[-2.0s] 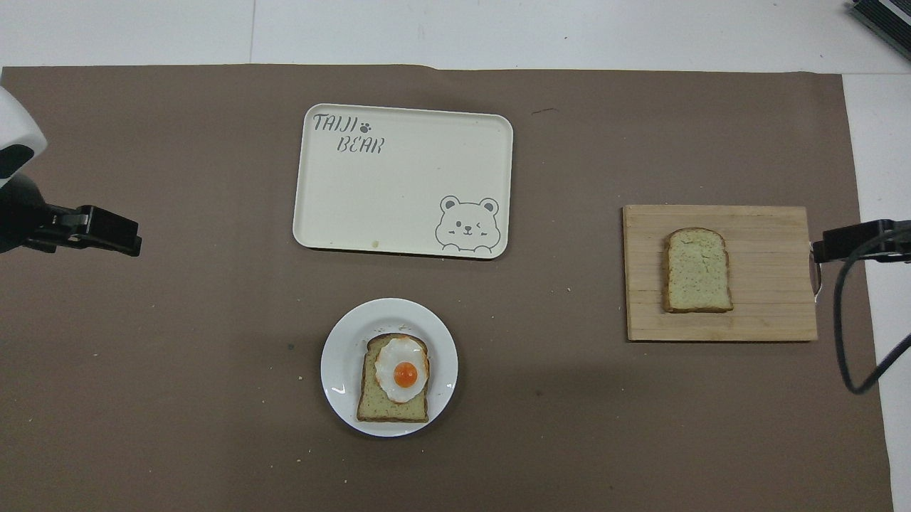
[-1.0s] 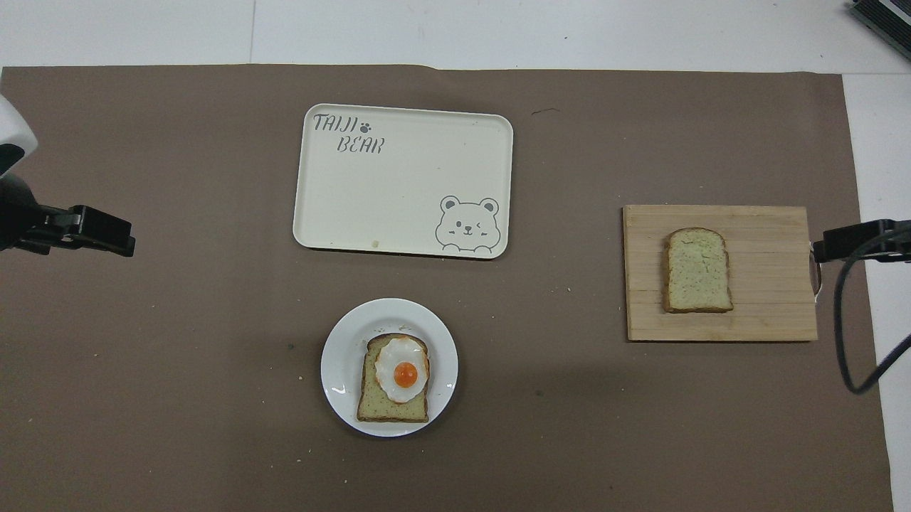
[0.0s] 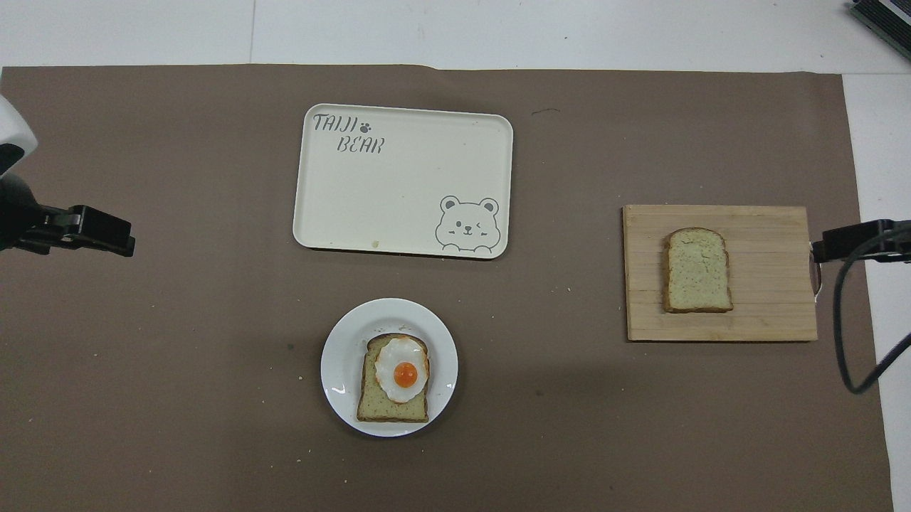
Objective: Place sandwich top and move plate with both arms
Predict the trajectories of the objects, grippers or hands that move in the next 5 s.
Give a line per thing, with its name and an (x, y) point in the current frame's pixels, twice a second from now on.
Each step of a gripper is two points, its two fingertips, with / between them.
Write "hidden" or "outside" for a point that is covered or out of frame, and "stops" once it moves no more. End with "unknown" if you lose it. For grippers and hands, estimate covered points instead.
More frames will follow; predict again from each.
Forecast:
robot's right gripper: (905, 252)/(821, 252) (905, 252)/(821, 252) (905, 252)/(820, 252) (898, 256)/(815, 256) (861, 245)/(787, 243) (799, 223)/(738, 224) (771, 238)/(718, 243) (753, 268)/(705, 270) (740, 276)/(702, 275) (722, 275)/(716, 275) (720, 275)/(718, 275)

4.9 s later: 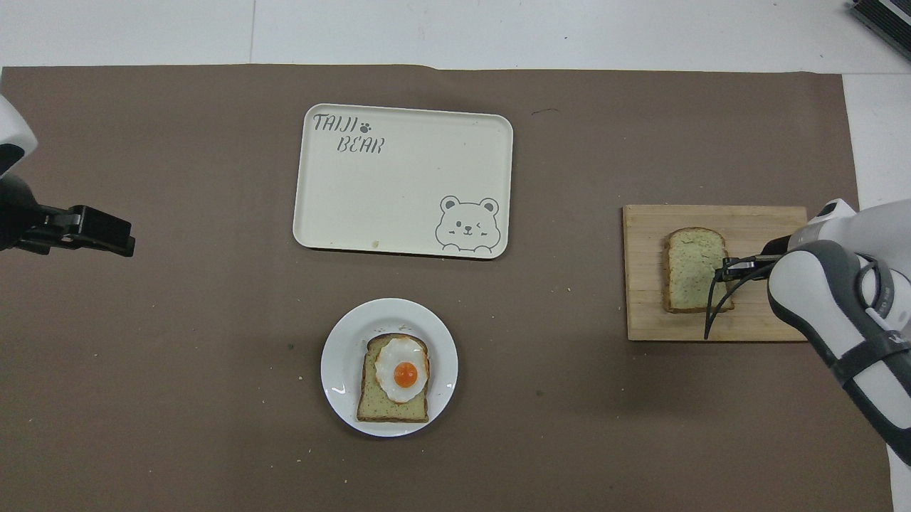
plain bread slice: (697, 270) (698, 270) (706, 255) (721, 259) (710, 266) (645, 272) (588, 285) (526, 310) (480, 327) (428, 342) (391, 354)
robot's right gripper: (721, 275)/(718, 275) (721, 274)/(719, 273) (734, 257)/(731, 257) (754, 259)/(752, 259) (745, 266)/(742, 266) (686, 269)/(683, 269) (623, 284)/(620, 284) (557, 316)/(553, 316) (514, 328)/(511, 328) (454, 346)/(451, 346) (417, 361)/(414, 361)

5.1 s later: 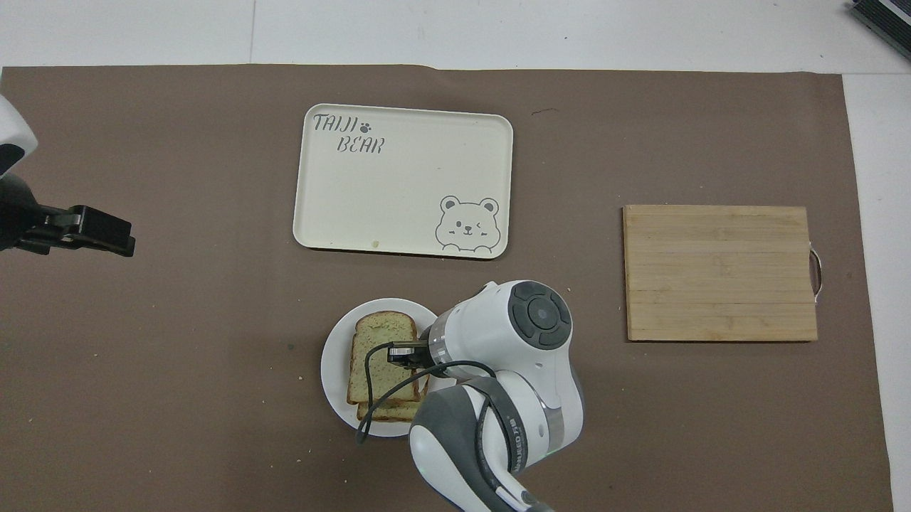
robot's left gripper: (124, 247)/(45, 246) (124, 247)/(45, 246) (124, 247)/(45, 246) (124, 247)/(45, 246) (127, 247)/(48, 246) (198, 256)/(132, 256) (277, 295)/(230, 295) (303, 346)/(270, 338) (323, 373)/(295, 365) (344, 380)/(328, 376) (356, 380)/(353, 380)
robot's right gripper: (411, 362)/(408, 362) (416, 365)/(413, 365) (437, 350)/(400, 349) (520, 311)/(464, 316) (604, 294)/(544, 298) (697, 275)/(635, 275) (778, 257)/(711, 255) (848, 240)/(772, 236) outside/(838, 233) outside/(846, 250) outside/(844, 256)

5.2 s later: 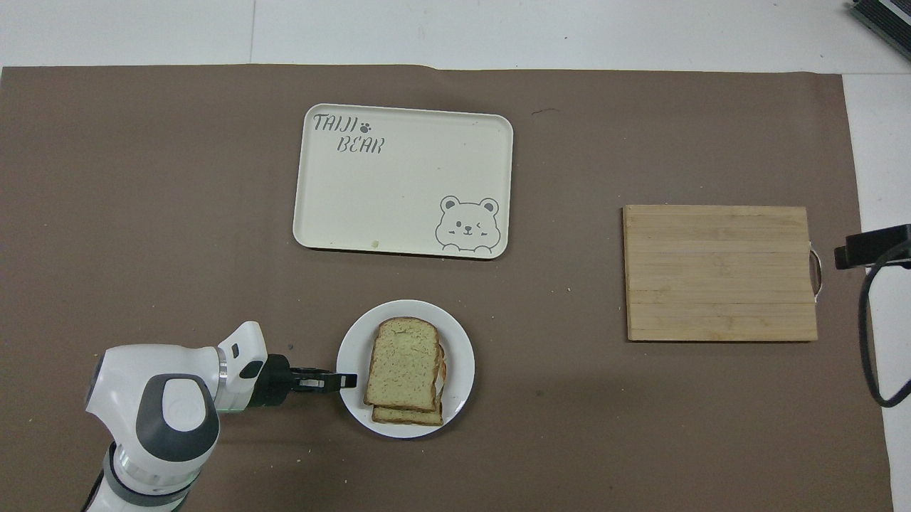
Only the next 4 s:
plain bread slice: (404, 364) (393, 329) (384, 265) (390, 216) (400, 183) stops
round white plate: (406, 368) (393, 335) (385, 273) (391, 224) (400, 191) stops
bread slice with fried egg: (410, 381) (397, 349) (391, 286) (397, 235) (407, 200) stops
robot's left gripper: (354, 378)/(351, 377) (335, 342)/(334, 342) (329, 283)/(328, 283) (330, 222)/(329, 223) (352, 205)/(351, 206) (340, 176)/(327, 192) (284, 152)/(255, 174) (199, 183)/(142, 190) (126, 209)/(50, 213)

